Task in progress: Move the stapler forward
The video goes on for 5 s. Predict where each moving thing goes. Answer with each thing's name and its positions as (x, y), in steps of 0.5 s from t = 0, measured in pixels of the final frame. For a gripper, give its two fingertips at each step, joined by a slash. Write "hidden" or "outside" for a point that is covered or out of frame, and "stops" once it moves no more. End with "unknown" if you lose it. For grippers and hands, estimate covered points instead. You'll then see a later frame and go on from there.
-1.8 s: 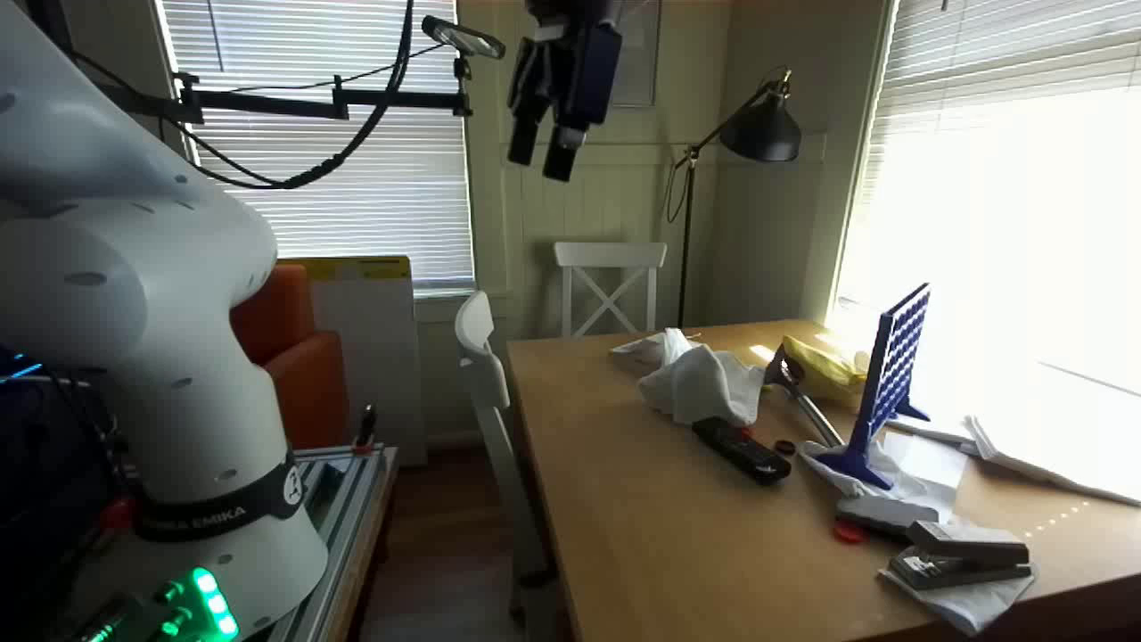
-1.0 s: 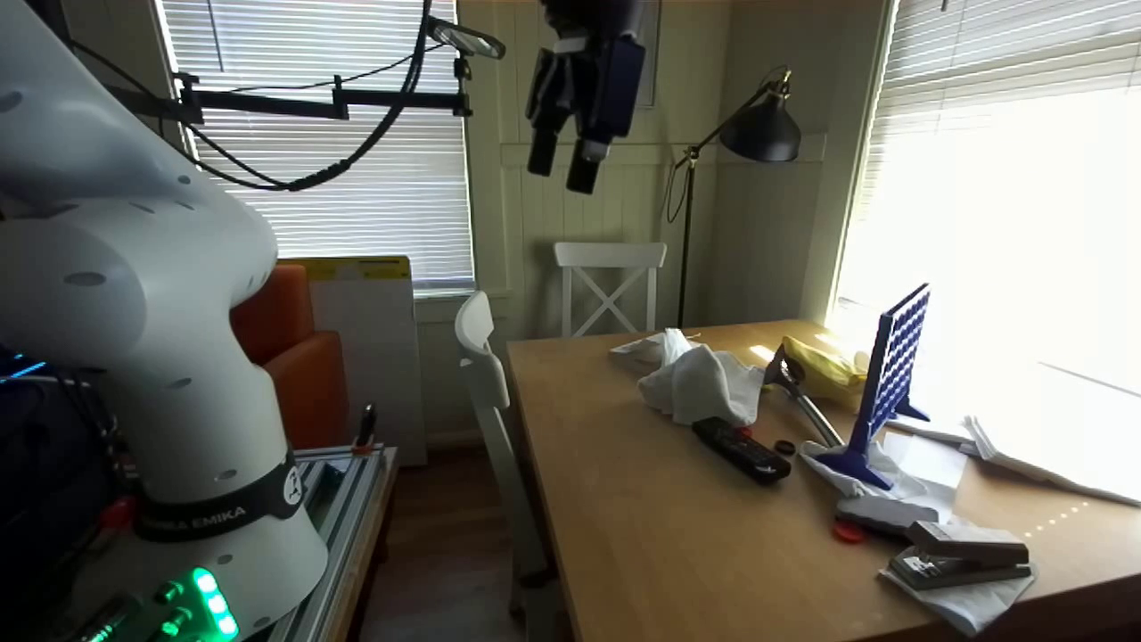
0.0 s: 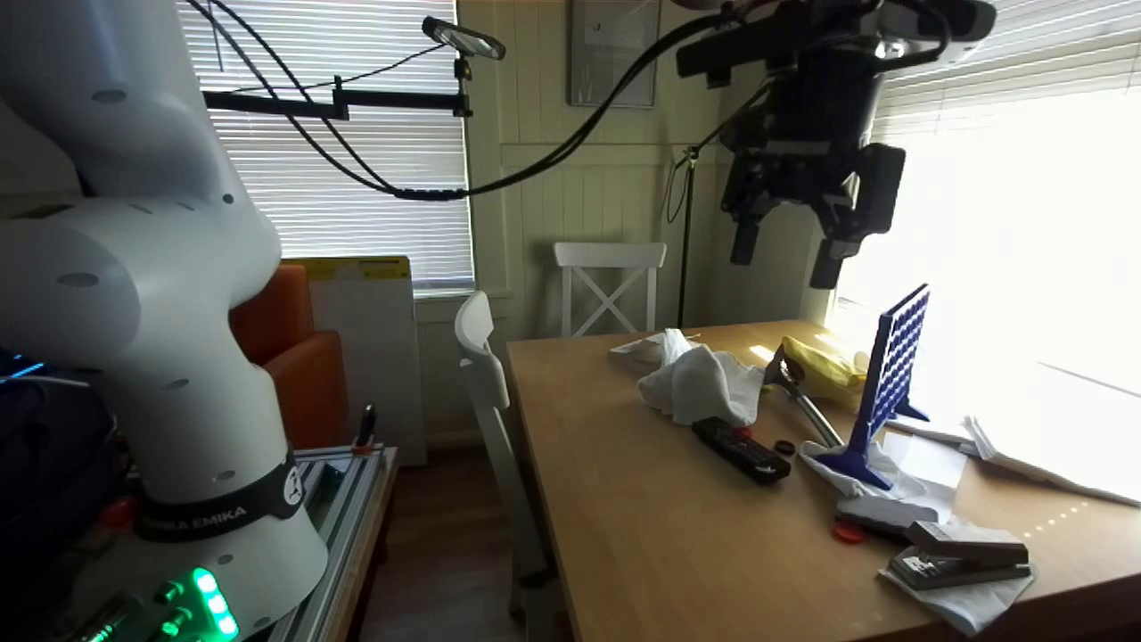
gripper: (824, 287)/(747, 267) (893, 322)/(808, 297) (892, 319)/(808, 294) (925, 366)/(841, 336) (961, 436)/(884, 398) (993, 495)/(924, 451) (1000, 532)/(933, 482) (1000, 536)/(933, 486) (988, 553)/(924, 501) (980, 562)/(939, 524) (980, 567)/(954, 542)

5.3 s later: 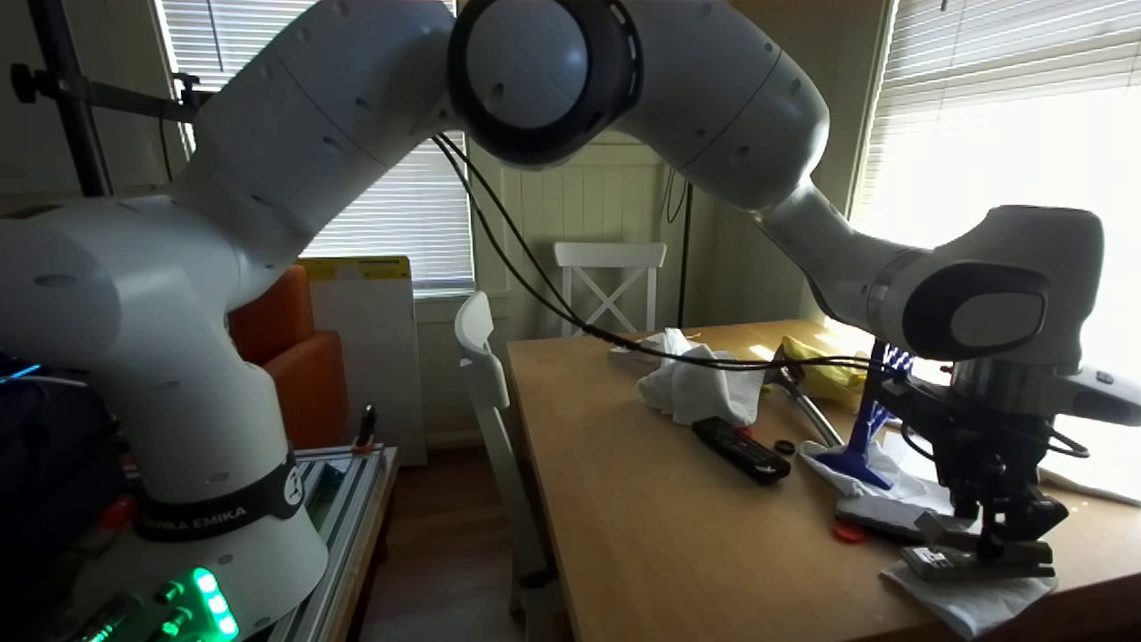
grey stapler: (975, 551) (992, 512) (979, 485) (962, 493) (915, 492) (865, 490) (783, 479) (696, 479) (667, 481) (634, 479) (610, 482)
gripper: (987, 557)/(963, 535) (1015, 500)/(988, 480) (995, 484)/(966, 466) (991, 490)/(951, 473) (932, 452)/(894, 441) (927, 472)/(888, 463) (793, 468)/(764, 464) (706, 468)/(680, 467) (691, 472)/(666, 472) (640, 466)/(617, 466) (618, 470)/(595, 470)

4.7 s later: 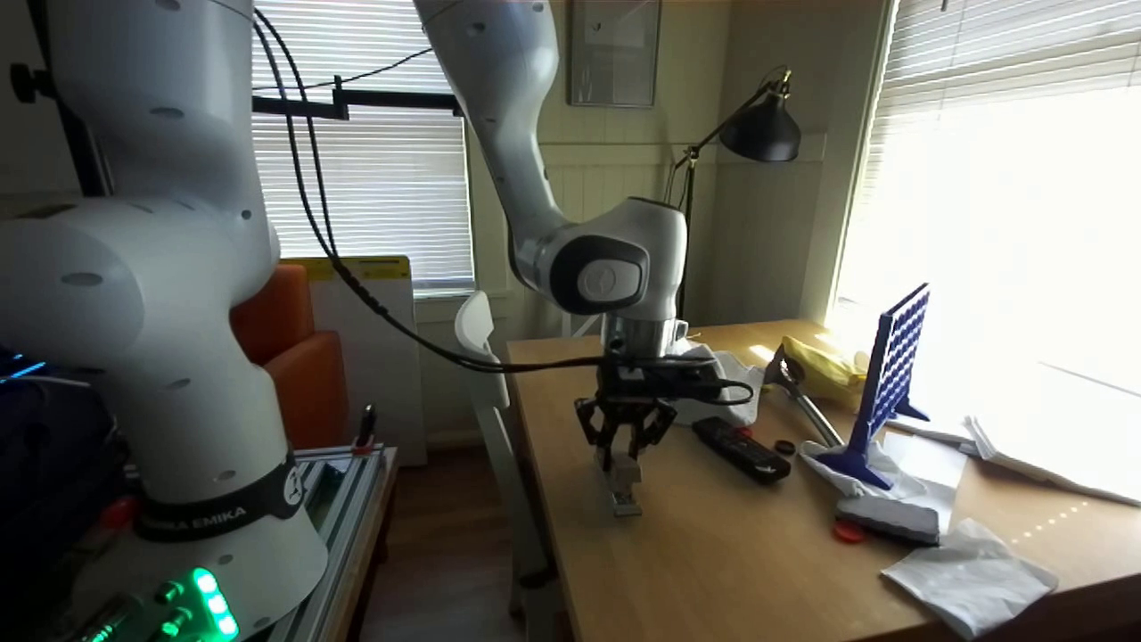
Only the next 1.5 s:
gripper: (630, 467)/(608, 467) (617, 470)/(595, 470) (628, 443)/(583, 445) (644, 397)/(576, 387)

